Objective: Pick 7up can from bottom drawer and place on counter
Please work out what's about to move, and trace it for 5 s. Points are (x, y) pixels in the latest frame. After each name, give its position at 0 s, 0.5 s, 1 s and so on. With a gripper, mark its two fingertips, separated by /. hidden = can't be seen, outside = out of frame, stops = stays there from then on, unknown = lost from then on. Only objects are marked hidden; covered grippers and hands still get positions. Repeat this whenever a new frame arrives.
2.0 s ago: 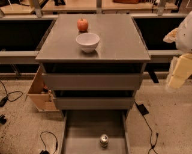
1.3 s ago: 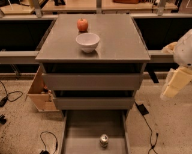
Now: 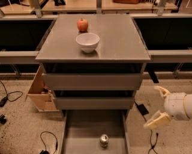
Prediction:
robot gripper: (155, 87)/(145, 127) (150, 89)/(140, 127) (135, 96)/(127, 129) (127, 103)/(121, 133) (122, 107)/(117, 136) (117, 110)/(113, 138) (110, 119)/(107, 146) (106, 124)/(103, 150) (102, 127)/(100, 148) (100, 130)/(99, 146) (100, 131)/(99, 141)

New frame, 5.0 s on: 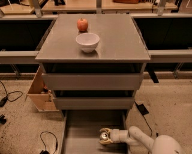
7up can: (104, 138) (104, 138) (107, 137) (113, 135) (119, 126) (127, 106) (130, 97) (137, 79) (143, 61) (147, 42) (151, 32)
robot gripper: (100, 131)/(99, 141) (100, 131)/(99, 141) (103, 130)/(102, 138) (108, 127)/(108, 137) (113, 117)/(113, 128) (121, 95)/(121, 106) (124, 86)/(124, 97) (131, 67)/(130, 77) (137, 48)/(135, 56) (142, 31)/(139, 36) (146, 20)/(143, 25)

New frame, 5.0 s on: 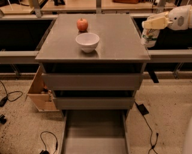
7up can: (151, 32) (147, 30) (136, 24) (124, 22) (121, 26) (121, 28) (121, 29) stops
robot gripper: (146, 20)/(143, 25) (142, 18)/(139, 23) (132, 13)/(128, 16) (120, 11)/(117, 14) (117, 15)/(114, 17) (117, 17)/(115, 19) (118, 18)/(115, 20) (118, 18)/(115, 20) (118, 17)/(113, 21) (118, 15)/(111, 22) (122, 14)/(115, 21)

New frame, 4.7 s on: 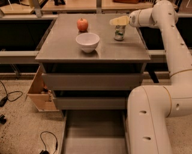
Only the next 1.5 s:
robot gripper: (118, 15)/(110, 22) (124, 13)/(117, 21) (130, 12)/(125, 19) (134, 11)/(130, 18)

